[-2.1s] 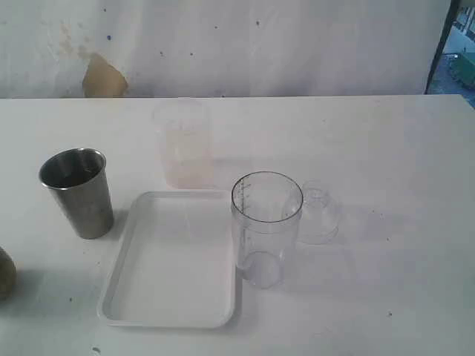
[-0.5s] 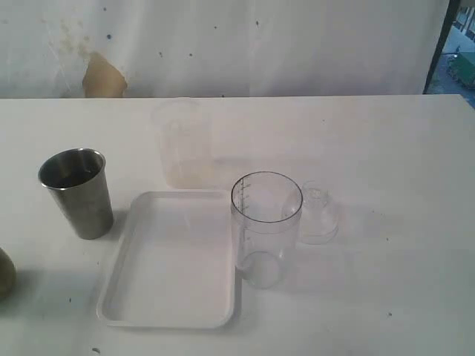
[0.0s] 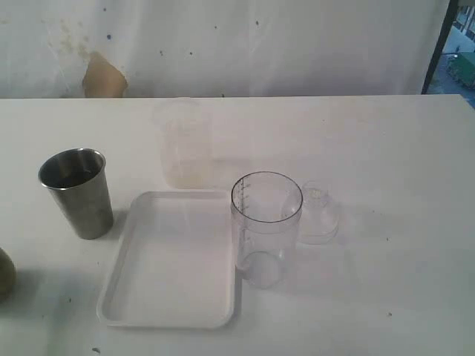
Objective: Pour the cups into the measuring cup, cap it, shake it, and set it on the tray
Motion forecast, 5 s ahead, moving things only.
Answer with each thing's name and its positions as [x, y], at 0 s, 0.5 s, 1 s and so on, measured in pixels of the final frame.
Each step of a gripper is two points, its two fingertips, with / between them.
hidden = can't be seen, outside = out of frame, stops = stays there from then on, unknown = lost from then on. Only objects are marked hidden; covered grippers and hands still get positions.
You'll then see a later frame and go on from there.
brown wooden cup: [1, 272] [1, 272] [1, 268] [0, 263] [1, 258] [9, 246] [27, 230] [67, 197] [133, 151] [199, 104] [231, 103]
robot's left gripper: outside outside/[5, 256] outside/[21, 271] outside/[36, 276] outside/[40, 266] [6, 256]/[52, 262] [29, 228]/[70, 236] [86, 201]/[118, 214] [129, 115]/[171, 130] [194, 107]/[235, 123] [233, 101]/[270, 130]

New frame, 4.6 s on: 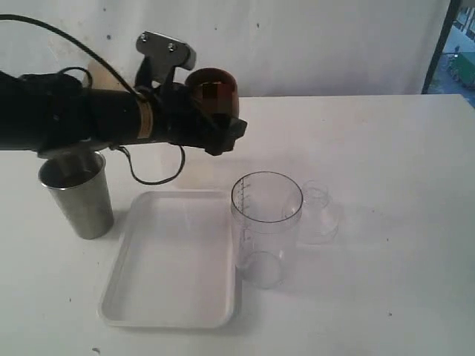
brown wooden cup: [212, 95] [236, 105] [259, 116] [258, 108] [250, 120] [241, 122] [248, 116] [254, 115] [251, 126] [248, 133] [248, 133]
robot's left gripper: [207, 110]/[247, 127] [235, 100]/[269, 134] [253, 106]/[274, 152] [255, 107]/[272, 156] [248, 102]/[261, 157] [240, 98]/[246, 155] [246, 83]/[256, 142] [245, 76]/[250, 137] [248, 95]/[241, 154] [248, 99]/[239, 158] [248, 93]/[236, 152]

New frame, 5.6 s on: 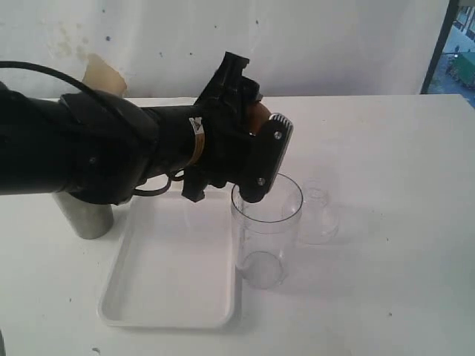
brown wooden cup: [248, 132] [254, 133] [256, 134] [258, 135] [259, 142] [257, 145] [254, 144] [255, 143] [257, 145] stops
robot's left gripper: [258, 96]/[240, 153] [266, 97]/[243, 153] [266, 97]/[243, 152] [270, 97]/[241, 150] [271, 105]/[239, 153] [264, 104]/[228, 149] [266, 103]/[228, 147] [268, 103]/[229, 146] [272, 106]/[232, 149] [275, 108]/[240, 155] [274, 103]/[230, 142]

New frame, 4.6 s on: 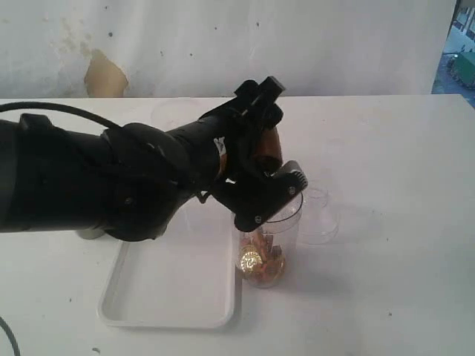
brown wooden cup: [256, 145] [260, 147] [254, 144] [269, 151] [287, 140] [307, 118] [327, 96] [306, 114] [285, 132] [263, 150] [273, 123]
robot's left gripper: [271, 105]/[232, 148] [276, 104]/[232, 143] [273, 101]/[225, 138] [287, 108]/[237, 142] [297, 99]/[246, 132] [297, 90]/[253, 134] [331, 47]/[313, 126] [283, 104]/[237, 145] [280, 104]/[242, 149] [279, 111]/[236, 150] [275, 82]/[246, 134]

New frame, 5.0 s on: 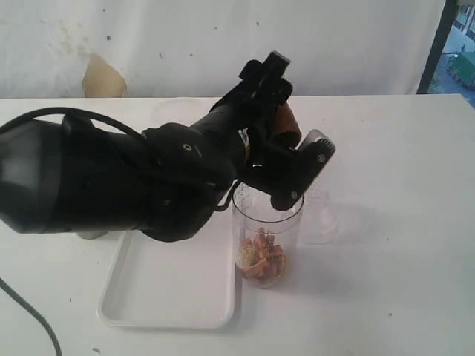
brown wooden cup: [273, 123] [223, 16] hidden hidden [14, 82] [48, 101] [83, 121] [93, 136] [96, 143] stops
robot's left gripper: [275, 82]/[246, 134] outside/[221, 53] outside/[61, 7] outside/[6, 79] [33, 87]/[64, 93] [81, 128]/[101, 136] [96, 128]/[117, 138] [101, 147]/[121, 156] [98, 145]/[124, 157] [88, 134]/[115, 144] [86, 115]/[112, 126]

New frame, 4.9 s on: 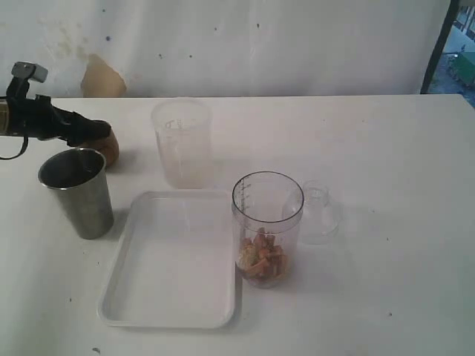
robot's left gripper: [87, 120]/[113, 130] [69, 63]/[99, 75] outside/[30, 69] outside/[31, 120] [9, 91]/[32, 90] outside/[27, 99] [15, 148]/[72, 176] [30, 206]/[87, 232] [55, 195]/[104, 219] [67, 180]/[113, 202] [73, 180]/[117, 200]

